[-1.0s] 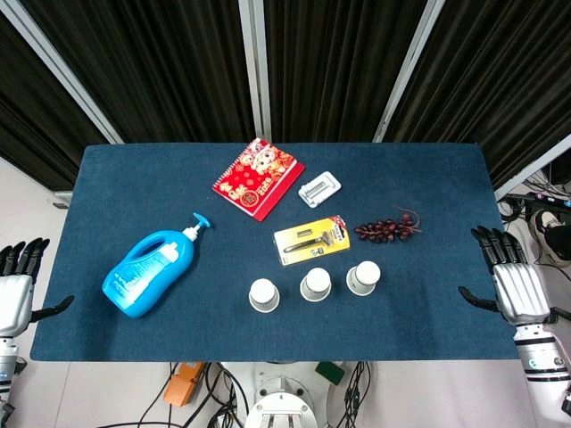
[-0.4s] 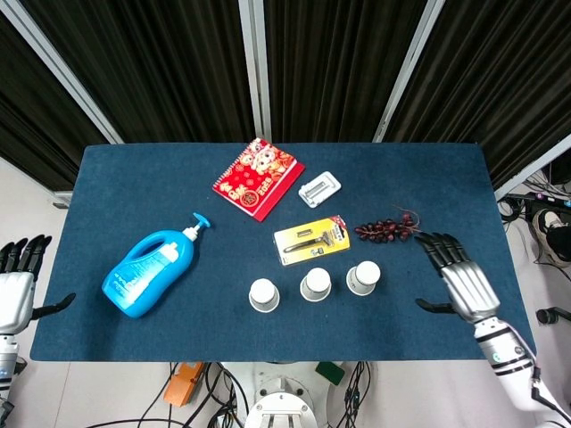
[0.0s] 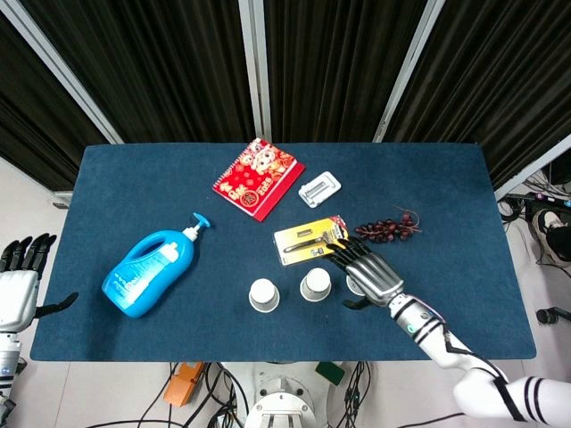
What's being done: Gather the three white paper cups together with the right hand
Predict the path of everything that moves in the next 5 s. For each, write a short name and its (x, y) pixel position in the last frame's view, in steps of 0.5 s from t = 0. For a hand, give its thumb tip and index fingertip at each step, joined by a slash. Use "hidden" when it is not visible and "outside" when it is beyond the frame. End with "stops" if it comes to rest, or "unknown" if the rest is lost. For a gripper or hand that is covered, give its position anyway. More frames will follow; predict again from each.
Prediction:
white paper cup: (316, 284) (316, 284) (304, 292) (295, 296) stops
white paper cup: (363, 278) (363, 278) (363, 278) (363, 278) (363, 278) (362, 278) (360, 277) (324, 276) (280, 284) (276, 287) (276, 287)
right robot hand: (344, 302)/(324, 255) (321, 293)/(306, 261) (311, 302)/(296, 272) (304, 304)/(285, 270) (333, 297)/(312, 257) (372, 288)/(358, 250) (368, 286)/(357, 254) (335, 285)/(322, 255) (289, 292)/(270, 263) (284, 296)/(263, 267) (284, 295)/(260, 263)

